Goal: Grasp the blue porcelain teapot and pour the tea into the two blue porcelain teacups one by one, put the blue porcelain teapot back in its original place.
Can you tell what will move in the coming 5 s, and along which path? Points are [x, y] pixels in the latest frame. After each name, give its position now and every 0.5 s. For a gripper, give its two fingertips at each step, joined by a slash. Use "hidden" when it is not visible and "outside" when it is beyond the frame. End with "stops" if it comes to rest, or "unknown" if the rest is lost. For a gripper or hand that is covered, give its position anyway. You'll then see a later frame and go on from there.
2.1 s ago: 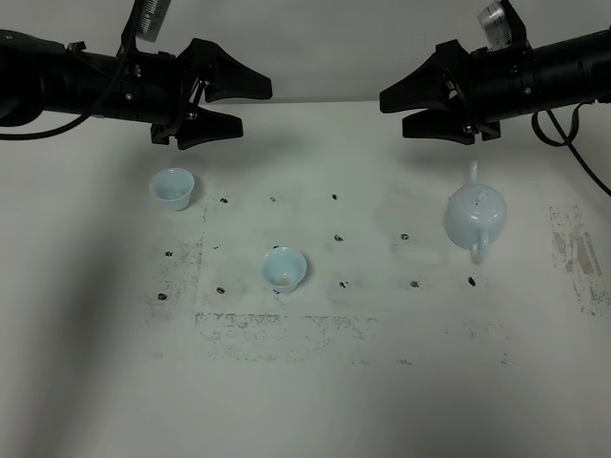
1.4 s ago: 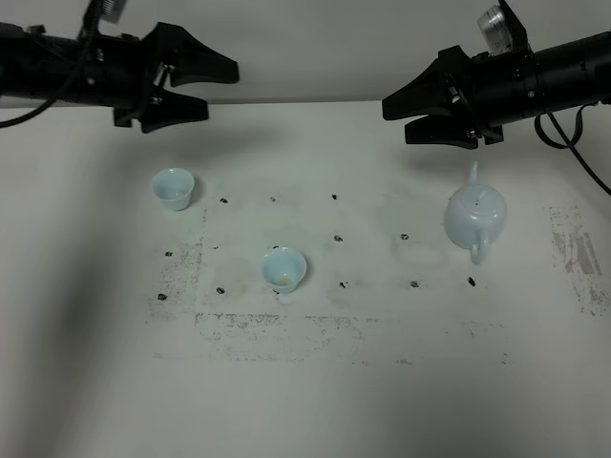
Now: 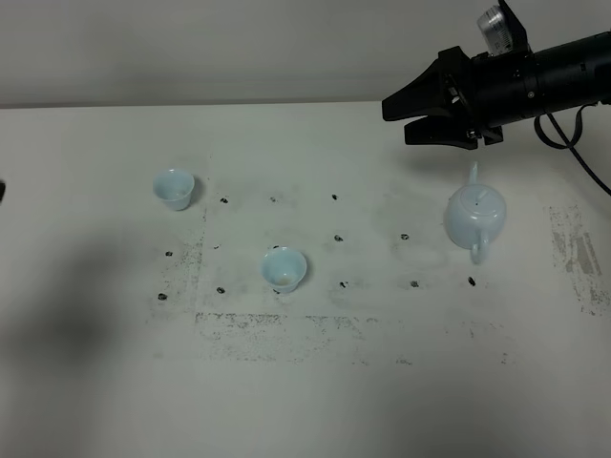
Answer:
right gripper: [383, 111]/[405, 135] [383, 111]/[405, 135] [403, 113]/[417, 135] [487, 123]/[469, 135] [571, 132]/[522, 135] [565, 168]/[512, 167] [542, 208]/[490, 206] [519, 247]/[469, 243] [506, 248]/[460, 245] [498, 248]/[454, 245] [497, 256]/[455, 252]

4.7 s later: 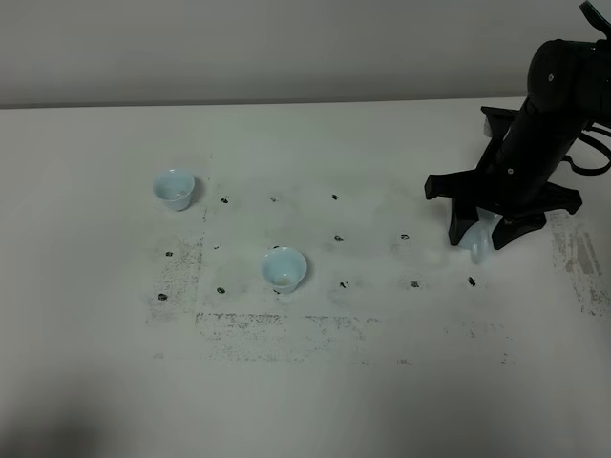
blue porcelain teapot: [475, 216] [475, 216] [475, 216] [475, 215] [475, 215] [471, 205] [466, 195] [462, 186] [460, 181] [461, 181] [456, 174]
right gripper: [496, 248]/[453, 244] [497, 260]/[455, 257] [495, 260]/[455, 258] [492, 260]/[467, 260] [489, 261]/[478, 261] [486, 245]/[476, 246] [483, 229]/[473, 230] [480, 215]/[471, 216] [481, 208]/[473, 210] [482, 211]/[473, 214] [480, 200]/[472, 203]

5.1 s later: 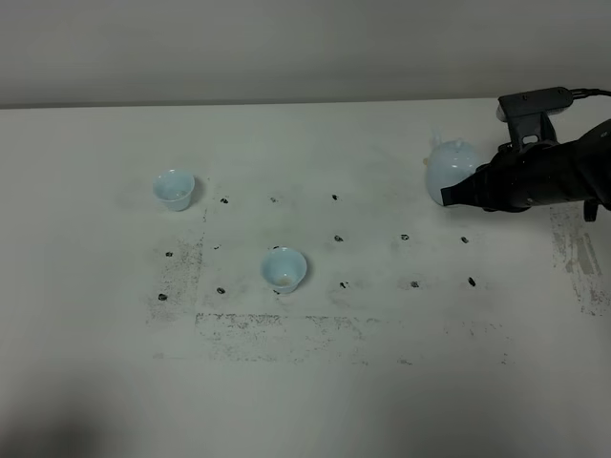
blue porcelain teapot: [455, 173] [453, 161] [427, 133] [379, 121] [347, 123] [262, 130] [221, 147] [223, 164] [215, 154] [217, 161] [222, 156]
right gripper: [479, 198]/[472, 200] [471, 178]/[465, 181] [447, 149]/[443, 153] [407, 140]/[405, 146] [379, 139]/[377, 145] [296, 140]/[294, 145] [255, 149]/[253, 155] [255, 163]/[253, 168] [248, 152]/[245, 157] [248, 156]/[246, 161] [253, 150]/[250, 155]

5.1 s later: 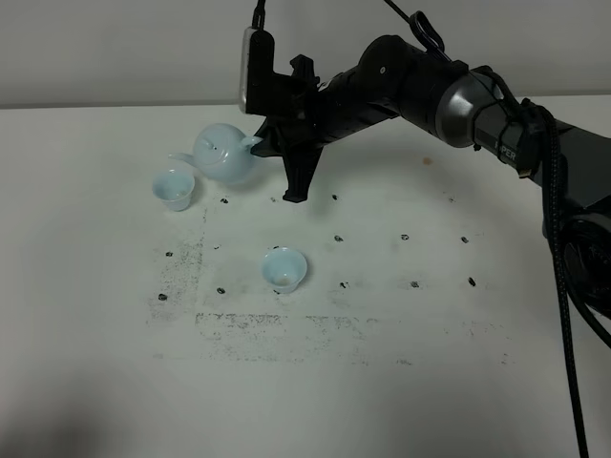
blue porcelain teapot: [222, 153] [219, 156] [215, 159] [217, 160] [221, 159] [222, 157] [223, 156] [219, 153] [216, 151] [210, 142] [215, 146]
right gripper: [254, 147]/[251, 152] [249, 148]/[246, 152] [244, 149]/[242, 153] [245, 148]/[243, 153] [248, 147]/[246, 152] [250, 146]/[248, 151] [251, 145]/[249, 149] [248, 143]/[246, 147] [246, 141]/[244, 146] [243, 133]/[240, 139] [248, 139]/[246, 144]

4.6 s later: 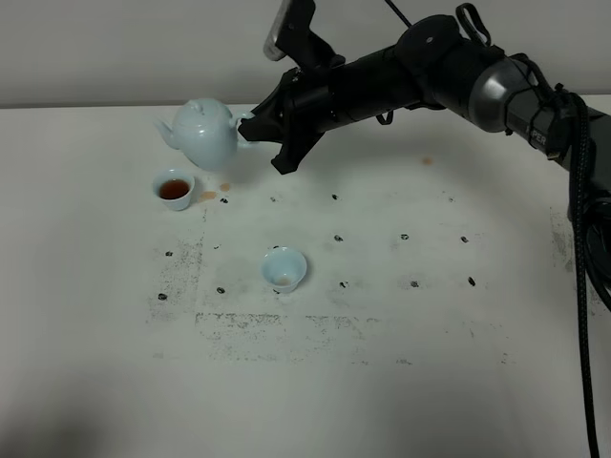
blue porcelain teapot: [205, 134] [218, 150] [230, 165] [255, 133] [294, 129] [316, 169] [335, 215] [353, 260] [358, 262] [356, 268] [350, 276]
right gripper: [241, 125]/[239, 131] [251, 144]/[249, 150] [260, 161]/[258, 166] [290, 125]/[288, 131] [333, 124]/[332, 130] [354, 164]/[351, 170] [369, 210]/[366, 216] [384, 255]/[380, 260] [388, 255]/[384, 261] [385, 260]/[382, 265] [377, 266]/[374, 272]

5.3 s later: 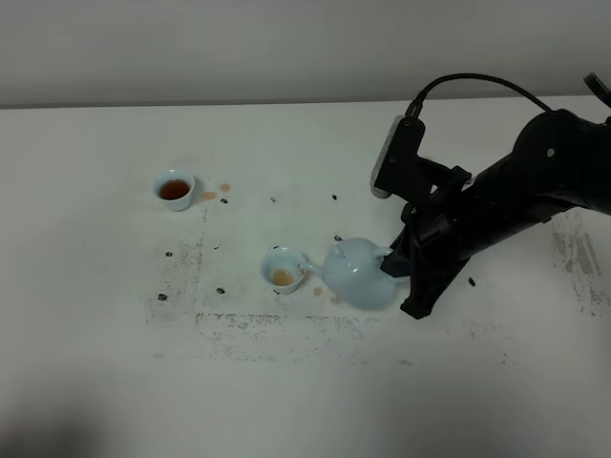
blue porcelain teapot: [358, 273] [352, 275] [350, 270] [349, 267] [349, 267] [349, 269] [349, 272] [347, 269] [343, 267] [332, 254] [325, 239]
right gripper: [384, 261]/[381, 268] [378, 262]/[374, 269] [373, 257]/[371, 264] [372, 255]/[369, 262] [372, 255]/[369, 261] [372, 257]/[369, 263] [371, 258]/[368, 265] [369, 255]/[366, 262] [365, 254]/[362, 260] [357, 241]/[353, 247] [352, 227]/[348, 233]

